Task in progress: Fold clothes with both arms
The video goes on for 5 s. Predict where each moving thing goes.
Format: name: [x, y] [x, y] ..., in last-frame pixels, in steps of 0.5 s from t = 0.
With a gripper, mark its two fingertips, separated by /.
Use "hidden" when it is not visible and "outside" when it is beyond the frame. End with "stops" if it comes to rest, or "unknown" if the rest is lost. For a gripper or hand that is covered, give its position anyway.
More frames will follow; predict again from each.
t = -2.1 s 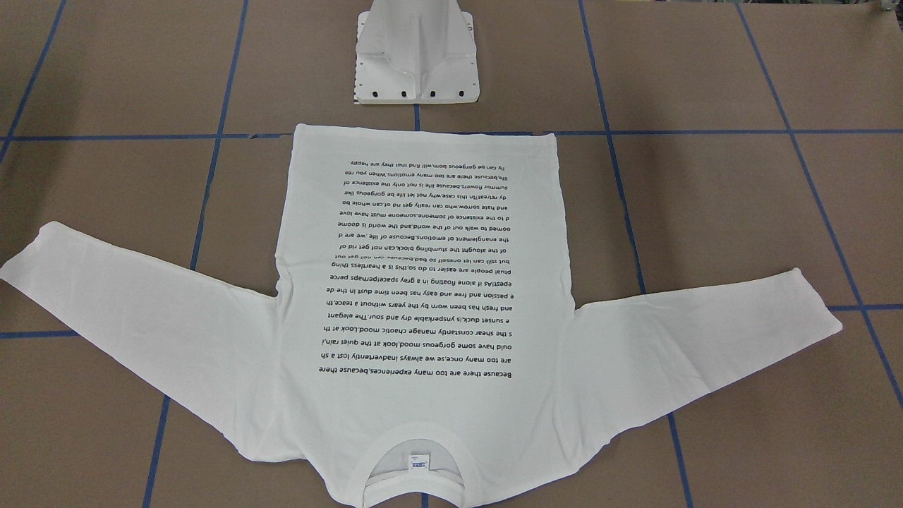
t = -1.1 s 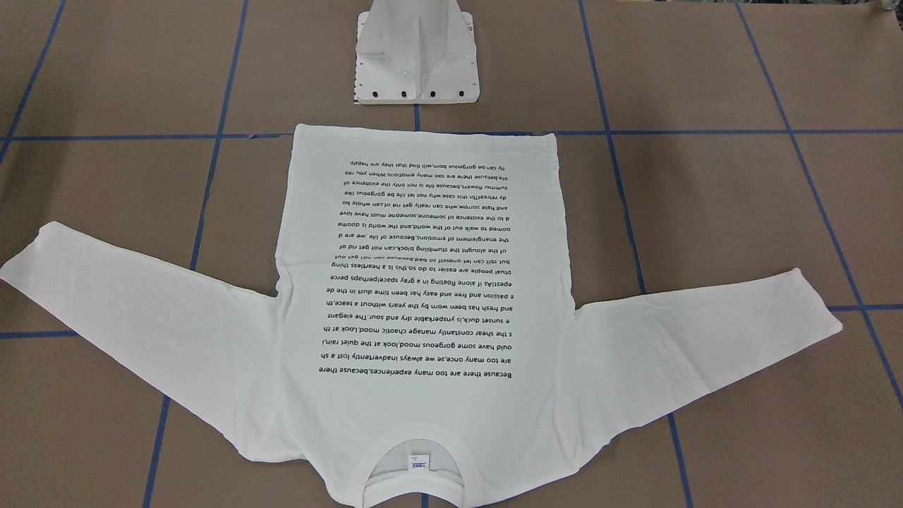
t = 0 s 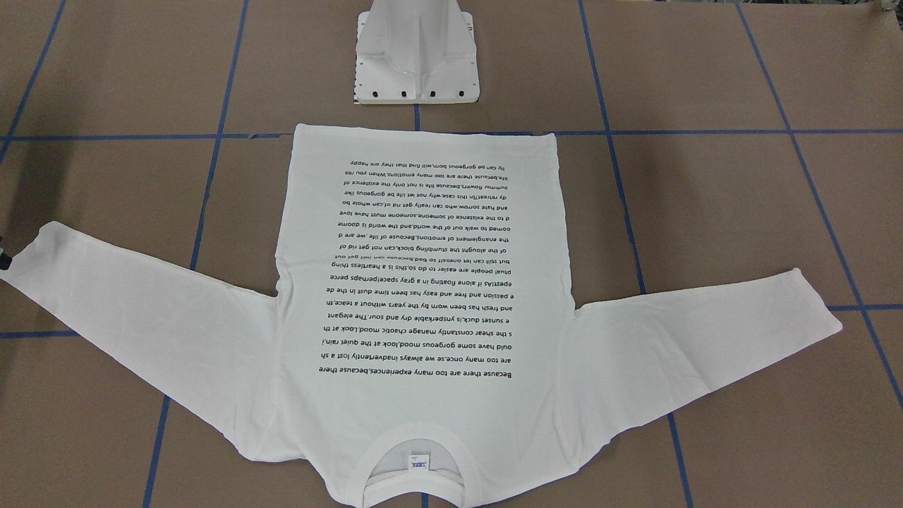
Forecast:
white long-sleeved printed shirt: [418, 316] [418, 316] [418, 316] [418, 316] [419, 316] [425, 317] [431, 318] [440, 319] [453, 319] stops
robot's right gripper: [8, 265]/outside [39, 268]/outside [38, 266]/outside [32, 268]/[10, 269] [33, 268]/[31, 268] [54, 257]/[53, 257] [144, 275]/[143, 275] [320, 276]/[318, 276] [490, 253]/[489, 253] [528, 254]/[527, 254] [535, 265]/[534, 265]

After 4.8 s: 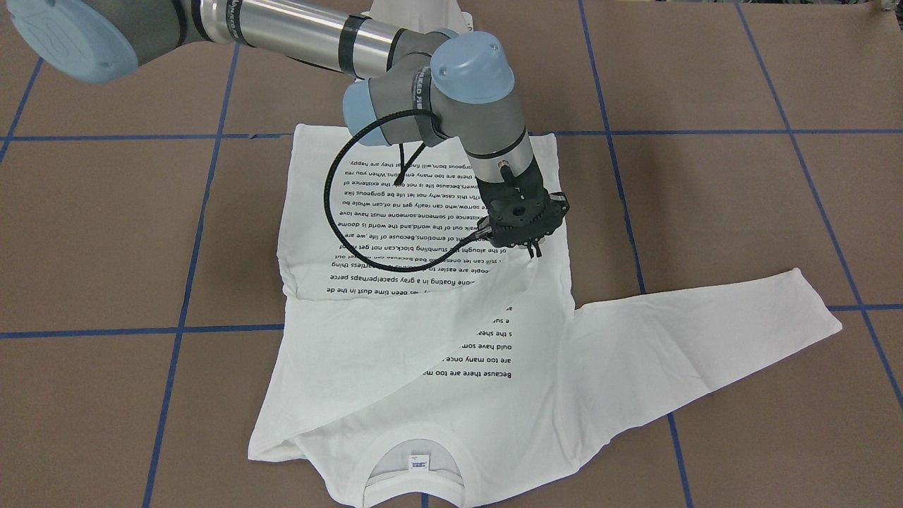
robot's left gripper: outside outside outside outside outside/[861, 246] [853, 273]/[806, 273] [851, 292]/[805, 293] [850, 301]/[804, 303] [851, 307]/[804, 309] [849, 307]/[804, 308] [843, 308]/[807, 309]
robot's right gripper: [536, 255]/[535, 255] [535, 280]/[534, 280] [562, 281]/[541, 288] [585, 276]/[528, 292] [461, 289]/[399, 293] [253, 276]/[185, 280] [124, 262]/[49, 271] [100, 260]/[25, 268] stops

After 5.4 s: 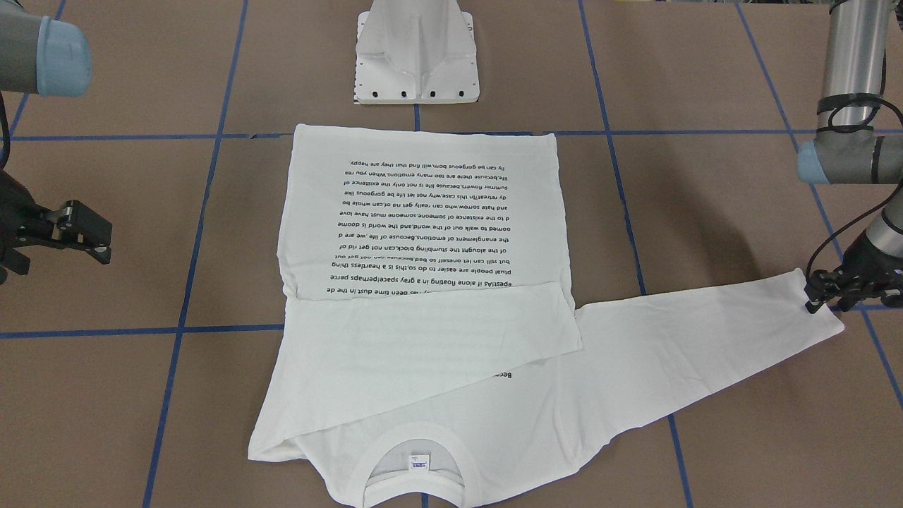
white long-sleeved printed shirt: [460, 319] [460, 319] [460, 319] [457, 319] [449, 319] [436, 319] [428, 318] stops
robot's left gripper: [836, 310]/[810, 311] [822, 312]/[816, 313] [816, 313]/[815, 313] [782, 312]/[781, 312] [683, 327]/[683, 327] [504, 306]/[504, 307] [371, 268]/[370, 268] [343, 278]/[342, 278] [320, 282]/[317, 283] [323, 271]/[287, 275] [376, 267]/[324, 268]
robot's right gripper: [105, 257]/[30, 267] [102, 257]/[27, 267] [96, 258]/[21, 267] [90, 258]/[14, 267] [61, 259]/outside [10, 248]/outside outside outside outside [2, 249]/outside [60, 238]/outside

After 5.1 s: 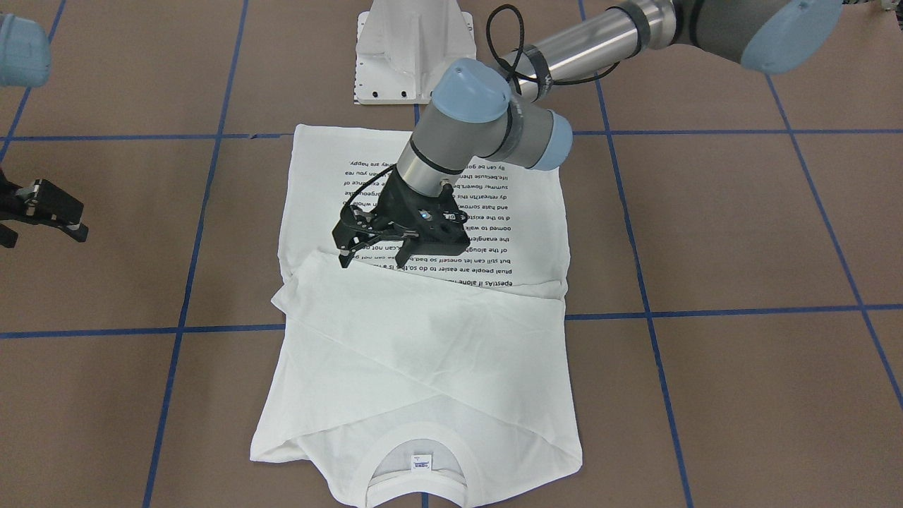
robot's left gripper: [396, 266]/[344, 265] [516, 250]/[467, 245] [609, 216]/[560, 206] [629, 199]/[582, 190] [628, 198]/[580, 188] [625, 194]/[577, 184] stops
robot's right gripper: [83, 236]/[18, 241] [194, 196]/[139, 198] [291, 152]/[243, 151] [319, 128]/[275, 127] [322, 129]/[281, 127] [320, 130]/[285, 128] [316, 130]/[290, 129] [313, 132]/[291, 131] [311, 133]/[290, 132] [304, 133]/[297, 133] [301, 132]/[301, 132]

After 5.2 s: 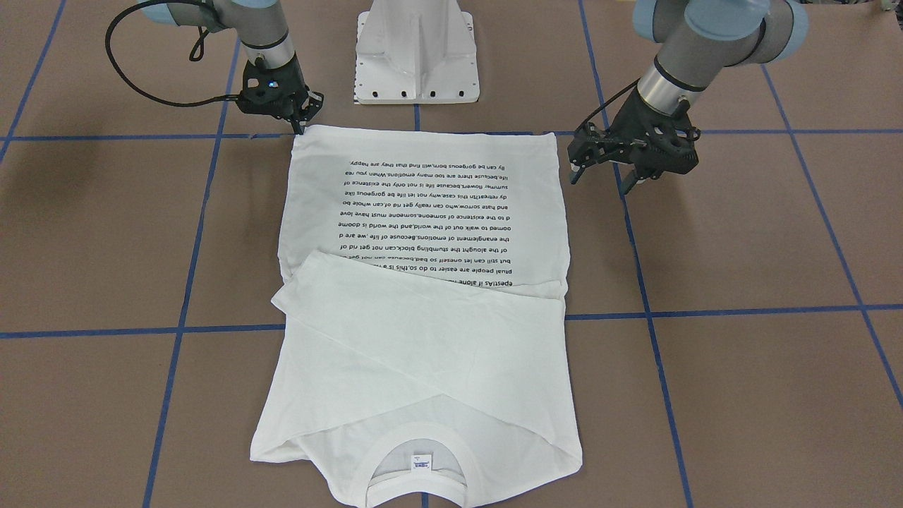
white long-sleeved printed shirt: [423, 316] [423, 316] [423, 316] [423, 316] [423, 316] [423, 316] [423, 315] [423, 314] [423, 313] [427, 297] [427, 273]
robot's left gripper: [619, 192]/[572, 182] [588, 168]/[545, 165] [569, 151]/[530, 151] [569, 148]/[533, 150] [568, 150]/[537, 152] [564, 147]/[538, 150] [561, 146]/[538, 148] [552, 145]/[540, 146] [542, 141]/[541, 141] [540, 111]/[539, 111] [531, 74]/[530, 74]
robot's right gripper: [301, 132]/[301, 132] [301, 135]/[300, 135] [300, 136]/[300, 135] [300, 136]/[299, 136] [298, 136]/[297, 136] [295, 137]/[295, 137] [294, 138]/[294, 138] [293, 138]/[293, 138] [293, 138]/[292, 138] [293, 123]/[292, 123] [280, 72]/[280, 72]

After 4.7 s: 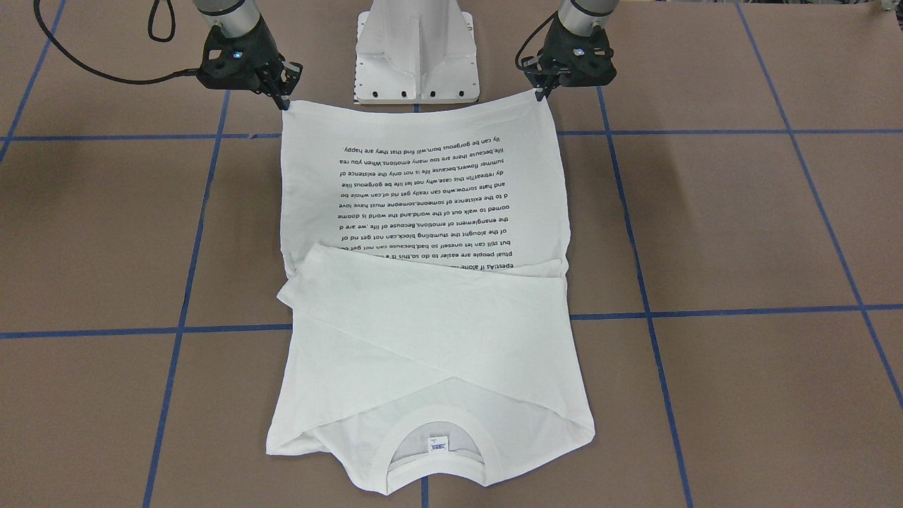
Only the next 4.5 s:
white long-sleeved printed shirt: [429, 291] [425, 262] [422, 233] [420, 219] [422, 249] [425, 278] [426, 282] [427, 286] [427, 290] [427, 293]
robot's left gripper: [539, 100]/[538, 100] [527, 51]/[526, 51] [525, 26]/[524, 26] [526, 62]/[524, 62] [553, 133]/[552, 133] [565, 190]/[563, 190] [587, 264]/[586, 264] [594, 287]/[593, 287] [585, 300]/[583, 301] [592, 322]/[590, 323]
robot's right gripper: [287, 108]/[286, 108] [282, 51]/[281, 51] [283, 28]/[282, 28] [287, 71]/[286, 71] [275, 138]/[275, 138] [271, 210]/[270, 210] [268, 267]/[268, 267] [263, 309]/[262, 309] [271, 329]/[270, 329] [265, 338]/[265, 338]

